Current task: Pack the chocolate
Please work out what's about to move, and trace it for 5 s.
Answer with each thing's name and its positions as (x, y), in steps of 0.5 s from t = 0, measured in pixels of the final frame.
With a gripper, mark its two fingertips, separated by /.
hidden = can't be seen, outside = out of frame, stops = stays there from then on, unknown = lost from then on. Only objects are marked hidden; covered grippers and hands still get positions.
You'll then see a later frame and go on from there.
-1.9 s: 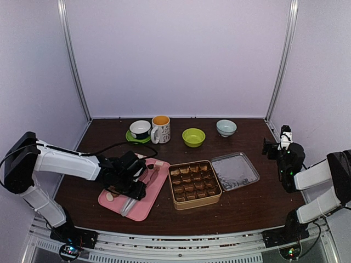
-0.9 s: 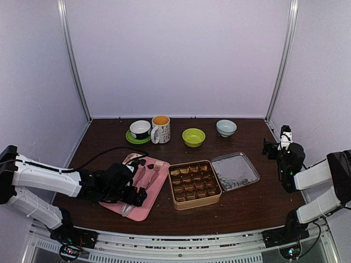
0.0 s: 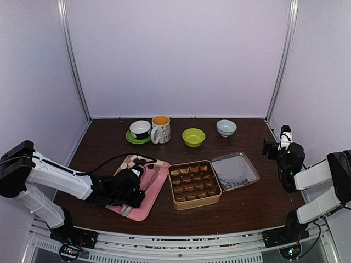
metal tongs with white handle: (138, 191) (130, 188) (110, 179) (101, 192) (97, 197) (96, 202) (97, 205) (95, 207) (95, 206) (101, 197) (108, 186)
white oval chocolate: hidden hidden (110, 197) (110, 197) (110, 197) (110, 197) (110, 197) (110, 197) (109, 196) (117, 185) (127, 171)
robot's left gripper: (134, 192)/(145, 196) (129, 189)/(136, 193) (110, 180)/(116, 182) (100, 195)/(107, 197) (94, 201)/(102, 203) (94, 206)/(101, 208) (95, 208)/(104, 211) (91, 210)/(100, 213) (91, 208)/(101, 211) (94, 202)/(102, 205) (101, 190)/(108, 191)

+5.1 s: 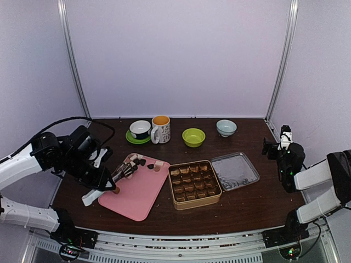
metal tongs with white handle: (110, 182) (128, 172) (148, 177) (158, 174) (162, 173) (164, 175) (164, 176) (154, 169) (135, 168) (114, 179) (106, 186)
white oval chocolate: (130, 167) (146, 154) (166, 161) (176, 159) (179, 158) (181, 163) (184, 169) stops
robot's left gripper: (108, 187)/(115, 188) (130, 175)/(135, 175) (150, 180)/(155, 182) (158, 175)/(163, 177) (162, 175)/(168, 177) (163, 178)/(169, 180) (163, 178)/(170, 181) (156, 171)/(163, 173) (131, 172)/(139, 175) (110, 182)/(118, 184) (101, 192)/(110, 194)

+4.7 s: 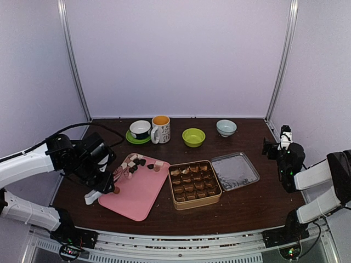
metal tongs with white handle: (108, 183) (105, 187) (103, 192) (102, 195) (105, 197) (105, 195) (101, 194) (98, 197) (102, 198) (103, 199) (114, 188)
round brown chocolate: (116, 190) (116, 190) (116, 190) (116, 190) (116, 190) (115, 190) (115, 191) (115, 191) (115, 191) (116, 191) (129, 177)
robot's left gripper: (105, 187)/(114, 189) (100, 194)/(110, 197) (97, 195)/(108, 198) (98, 197)/(108, 200) (100, 199)/(110, 202) (104, 201)/(111, 203) (98, 195)/(106, 197) (93, 198)/(103, 201) (97, 200)/(107, 203) (99, 201)/(109, 204) (104, 193)/(111, 195)

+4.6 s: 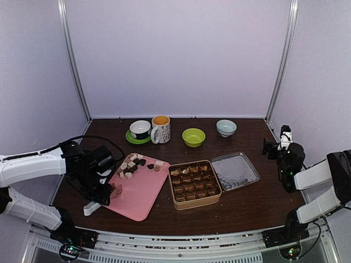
metal tongs with white handle: (103, 199) (116, 187) (129, 174) (142, 161) (160, 166) (172, 169) (174, 170) (164, 166) (143, 158) (123, 165) (112, 176)
round brown chocolate: (116, 191) (131, 175) (146, 160) (161, 144) (179, 153) (191, 160) (194, 165) (195, 169) stops
robot's left gripper: (100, 201)/(109, 204) (105, 191)/(112, 193) (119, 173)/(126, 175) (145, 163)/(151, 164) (163, 169)/(169, 171) (173, 173)/(178, 175) (173, 173)/(181, 176) (165, 164)/(173, 167) (142, 159)/(150, 163) (121, 166)/(129, 169) (110, 178)/(117, 181)

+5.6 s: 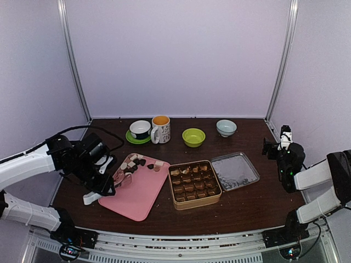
metal tongs with white handle: (107, 187) (104, 189) (103, 189) (103, 190) (103, 192) (103, 194) (102, 193) (104, 195) (105, 194) (108, 187) (135, 176)
square brown chocolate: hidden (112, 186) (112, 186) (112, 186) (112, 186) (112, 186) (112, 186) (114, 187) (119, 187) (123, 179) (153, 165)
robot's left gripper: (106, 191)/(114, 194) (100, 192)/(109, 195) (98, 190)/(108, 194) (98, 191)/(108, 195) (97, 193)/(107, 197) (101, 196)/(110, 199) (97, 195)/(107, 198) (100, 197)/(111, 200) (102, 198)/(110, 201) (105, 191)/(112, 192) (138, 173)/(144, 174)

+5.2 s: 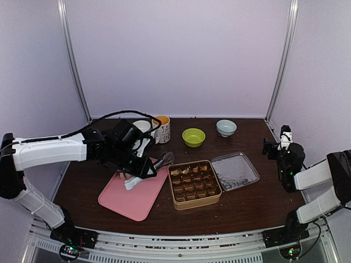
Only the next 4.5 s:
metal tongs with white handle: (149, 171) (162, 167) (175, 163) (184, 162) (184, 165) (185, 166) (185, 166) (183, 165) (169, 160) (144, 160)
square brown chocolate: (168, 158) (181, 154) (194, 150) (202, 149) (203, 153) (203, 155) (204, 162) (204, 168) stops
robot's left gripper: (150, 173)/(156, 175) (177, 168)/(182, 170) (182, 165)/(187, 167) (184, 164)/(189, 166) (185, 169)/(189, 171) (185, 169)/(190, 171) (184, 170)/(190, 172) (184, 168)/(190, 172) (170, 155)/(177, 159) (142, 164)/(149, 167)

